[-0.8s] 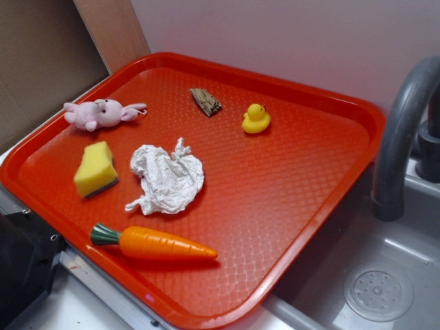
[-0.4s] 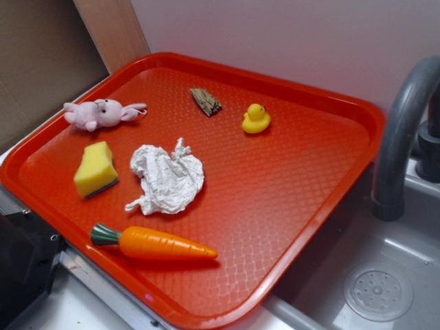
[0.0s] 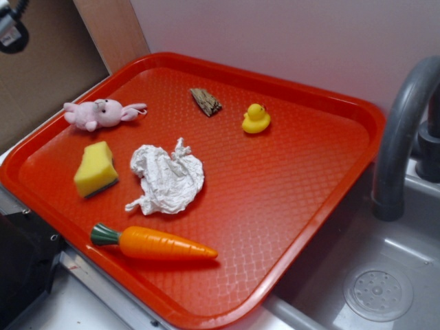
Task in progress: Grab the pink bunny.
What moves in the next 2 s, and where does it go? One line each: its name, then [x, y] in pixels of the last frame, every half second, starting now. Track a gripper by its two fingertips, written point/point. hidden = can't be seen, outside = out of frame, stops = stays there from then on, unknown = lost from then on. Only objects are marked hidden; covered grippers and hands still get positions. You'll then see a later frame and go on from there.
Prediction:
pink plush bunny: [101, 114] [101, 114] [101, 114] [98, 118] [87, 125]
black robot gripper: [12, 51]/[19, 29] [39, 78]/[47, 52] [73, 108]/[82, 81] [90, 137]/[101, 110] [85, 146]/[93, 124]

